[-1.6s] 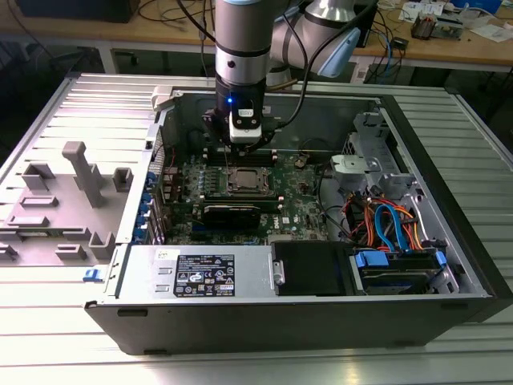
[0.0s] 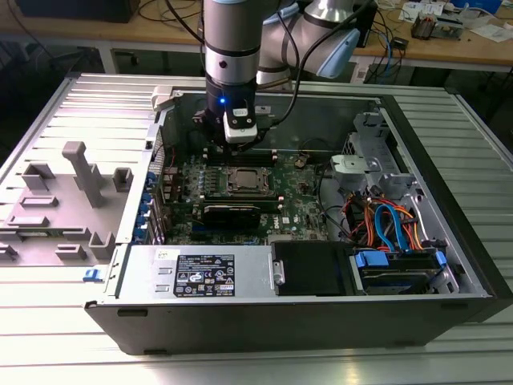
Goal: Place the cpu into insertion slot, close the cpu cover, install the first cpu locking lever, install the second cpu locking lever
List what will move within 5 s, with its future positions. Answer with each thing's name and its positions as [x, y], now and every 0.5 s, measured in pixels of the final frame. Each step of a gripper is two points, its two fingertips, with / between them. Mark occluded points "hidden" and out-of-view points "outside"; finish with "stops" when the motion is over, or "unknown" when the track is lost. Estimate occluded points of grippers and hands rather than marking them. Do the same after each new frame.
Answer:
gripper: [229, 162]/[228, 161] [229, 162]/[228, 161] [229, 162]/[228, 161] [227, 162]/[227, 161] [224, 161]/[224, 161] [219, 161]/[219, 161] [218, 162]/[218, 161] stops

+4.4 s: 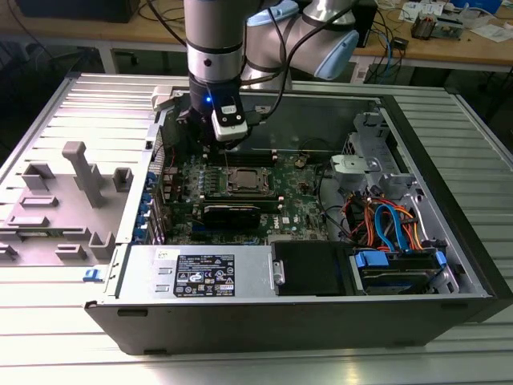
gripper: [216, 160]/[215, 160] [215, 159]/[215, 159] [215, 157]/[215, 157] [219, 157]/[219, 157] [217, 154]/[217, 154] [217, 152]/[217, 152] [217, 149]/[217, 149] [217, 147]/[217, 147] [218, 146]/[218, 146] [223, 146]/[222, 146] [227, 147]/[227, 147]

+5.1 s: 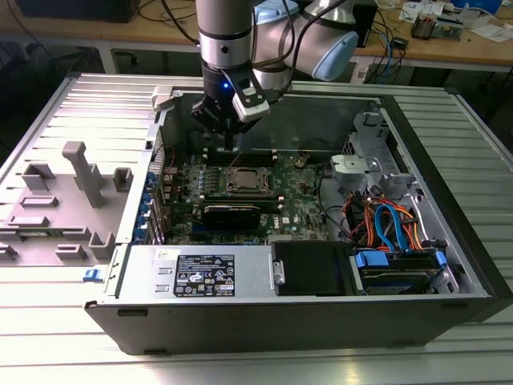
gripper: [228, 147]/[228, 147] [232, 148]/[232, 148] [235, 148]/[235, 148] [236, 148]/[235, 148] [237, 146]/[237, 146] [239, 148]/[238, 148] [239, 150]/[238, 150] [239, 150]/[238, 150] [243, 150]/[242, 150] [246, 151]/[246, 151] [249, 154]/[249, 154]

